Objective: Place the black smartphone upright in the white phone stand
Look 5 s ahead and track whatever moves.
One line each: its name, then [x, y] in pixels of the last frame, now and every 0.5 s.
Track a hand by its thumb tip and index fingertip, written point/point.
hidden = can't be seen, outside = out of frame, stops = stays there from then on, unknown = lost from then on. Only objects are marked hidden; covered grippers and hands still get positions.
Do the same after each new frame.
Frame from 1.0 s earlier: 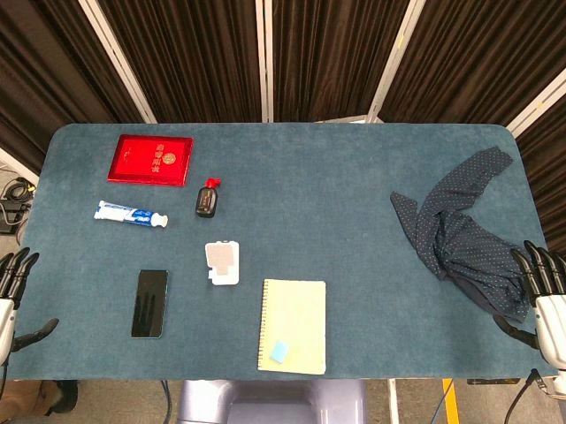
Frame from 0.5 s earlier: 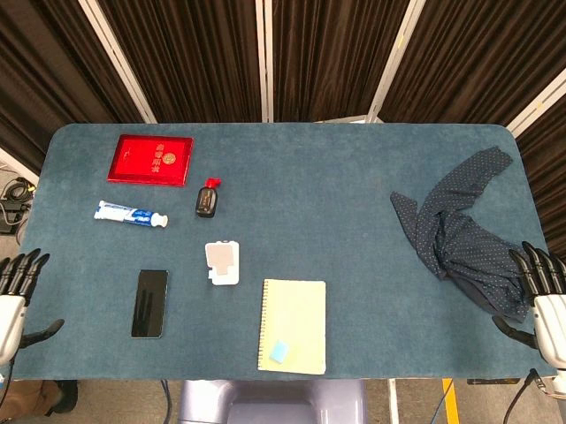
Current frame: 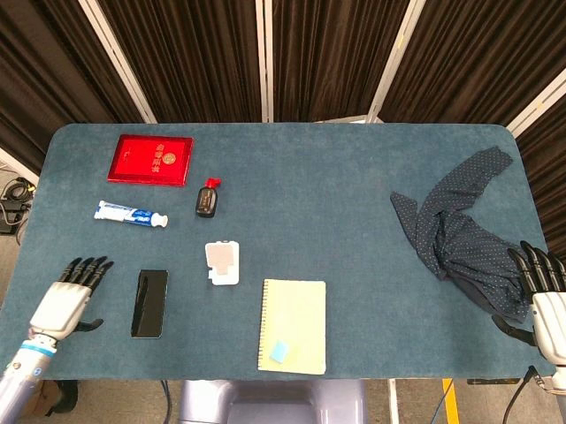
black smartphone: [149, 304] [149, 304] [159, 298] [175, 290] [183, 288] [183, 288] [183, 288] [182, 289] [180, 293] [172, 289] [179, 254]
left robot hand: [103, 321]/[113, 262] [130, 323]/[148, 269] [145, 317]/[162, 264] [164, 307]/[180, 253] [172, 304]/[188, 250] [165, 307]/[196, 263] [166, 308]/[199, 271] [168, 308]/[197, 270] [166, 307]/[190, 276] [160, 301]/[183, 272] [171, 274]/[199, 252]

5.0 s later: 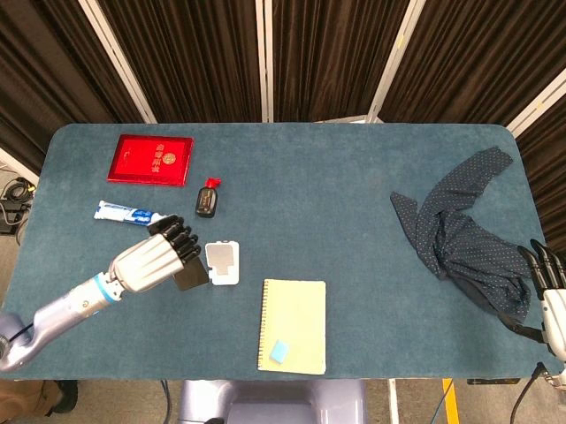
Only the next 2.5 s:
black smartphone: [179, 254] [209, 239] [219, 245] [218, 248] stops
left robot hand: [171, 274]/[199, 252] [195, 254]/[232, 254] [204, 258]/[241, 259] [203, 261]/[240, 261] [203, 262]/[255, 251] [197, 262]/[257, 249]

